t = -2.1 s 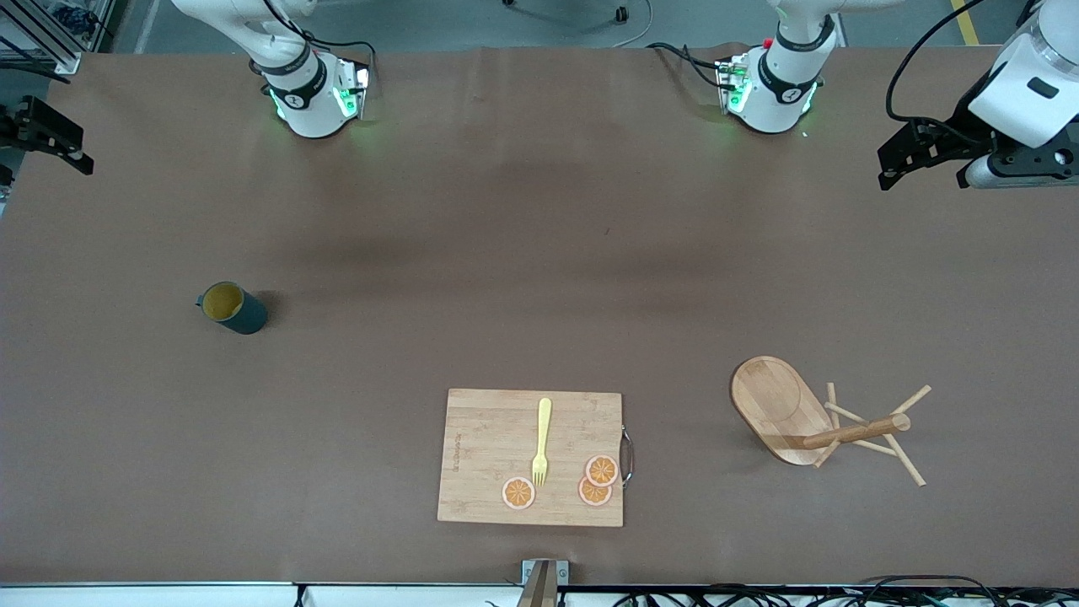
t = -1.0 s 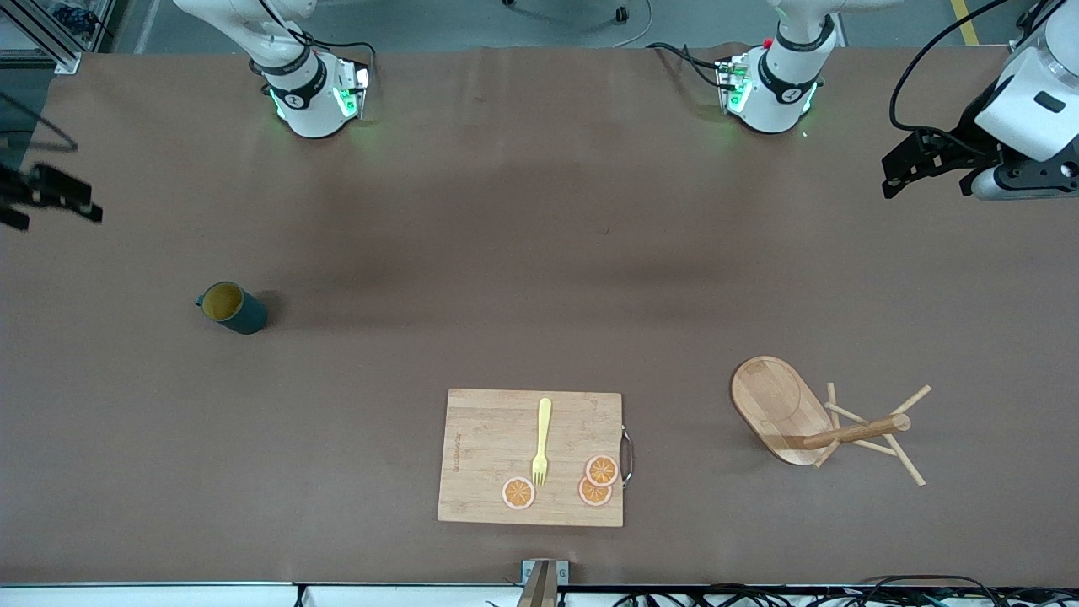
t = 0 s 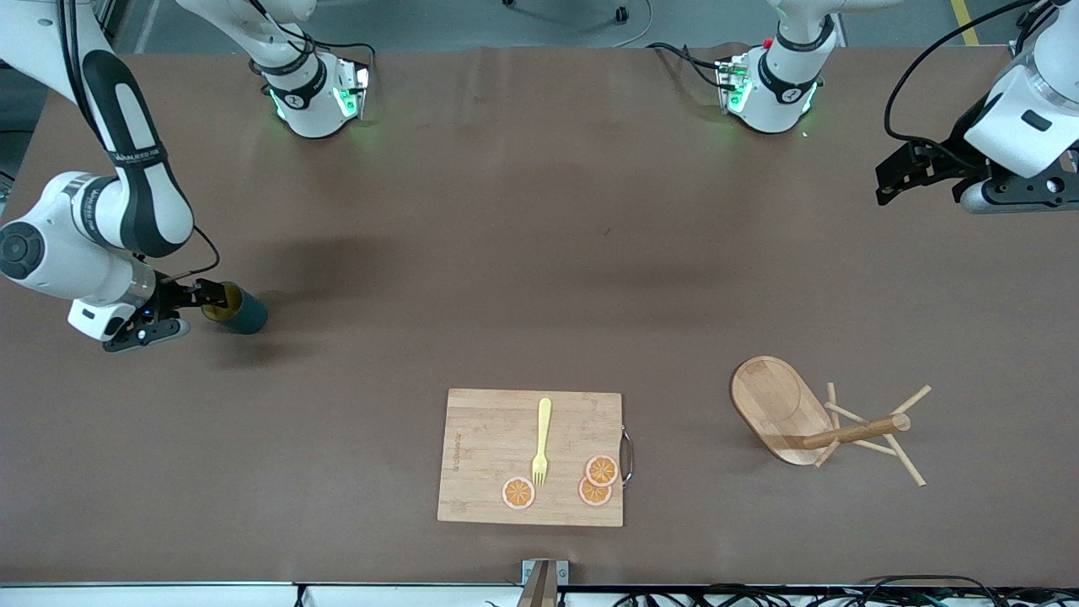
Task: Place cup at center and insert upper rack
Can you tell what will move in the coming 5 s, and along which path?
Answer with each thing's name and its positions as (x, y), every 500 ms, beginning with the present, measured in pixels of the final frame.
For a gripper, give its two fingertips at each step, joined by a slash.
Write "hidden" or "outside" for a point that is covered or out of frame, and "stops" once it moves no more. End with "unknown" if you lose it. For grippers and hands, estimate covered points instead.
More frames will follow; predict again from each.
teal cup with yellow interior: (233, 309) (234, 308) (263, 301) (396, 279) (515, 265) (546, 270) stops
robot's left gripper: (882, 199)/(952, 197) (879, 199)/(949, 196) (879, 199)/(949, 197) (878, 199)/(948, 197) (877, 199)/(947, 197) (856, 223)/(922, 222) (793, 230)/(857, 226) (685, 216)/(744, 203) (574, 215)/(624, 194) (509, 227)/(548, 203) (508, 250)/(540, 225)
robot's right gripper: (177, 316)/(222, 303) (203, 312)/(228, 303) (237, 303)/(239, 302) (378, 272)/(380, 272) (506, 257)/(508, 258) (536, 261)/(539, 262) (511, 259)/(542, 270) (384, 270)/(438, 273) (173, 292)/(229, 289) (84, 282)/(149, 281) (62, 281)/(128, 283)

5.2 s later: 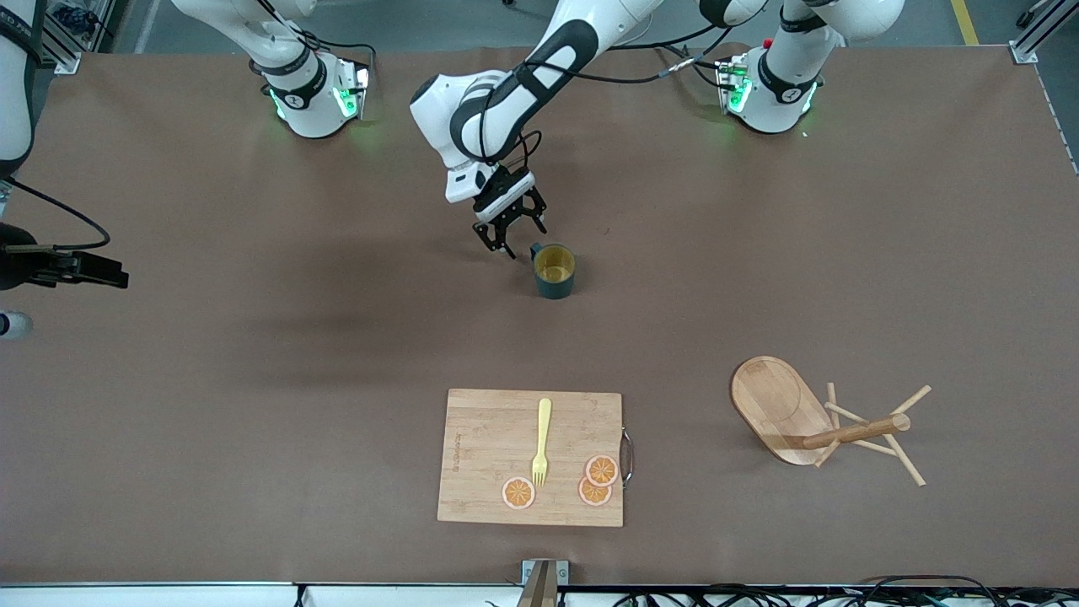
teal cup with yellow interior: (553, 271) (553, 275) (549, 278) (560, 280) (617, 292) (704, 340) (774, 382) (784, 403) (811, 396) (823, 402) (830, 407)
robot's left gripper: (513, 255)/(542, 231) (529, 266)/(548, 249) (534, 267)/(541, 261) (526, 274)/(533, 267) (589, 266)/(595, 257) (721, 323)/(724, 311) (773, 376)/(772, 364) (796, 395)/(794, 382) (826, 390)/(824, 377) (841, 397)/(838, 385) (847, 399)/(844, 387)
robot's right gripper: (57, 280)/(123, 281) (45, 243)/(113, 243) (31, 181)/(101, 180) stops

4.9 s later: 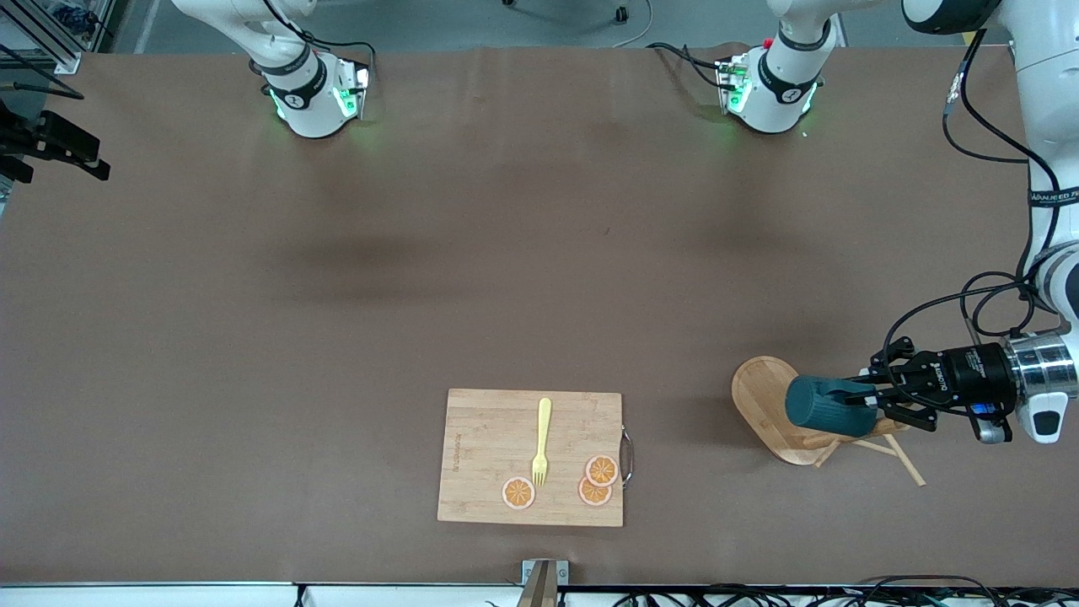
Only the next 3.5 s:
robot's left gripper: (847, 399)/(844, 387) (858, 409)/(851, 381) (869, 413)/(858, 359) (864, 343)/(883, 299) (863, 273)/(916, 245) (874, 211)/(943, 203) (867, 192)/(936, 191) (884, 193)/(954, 192)

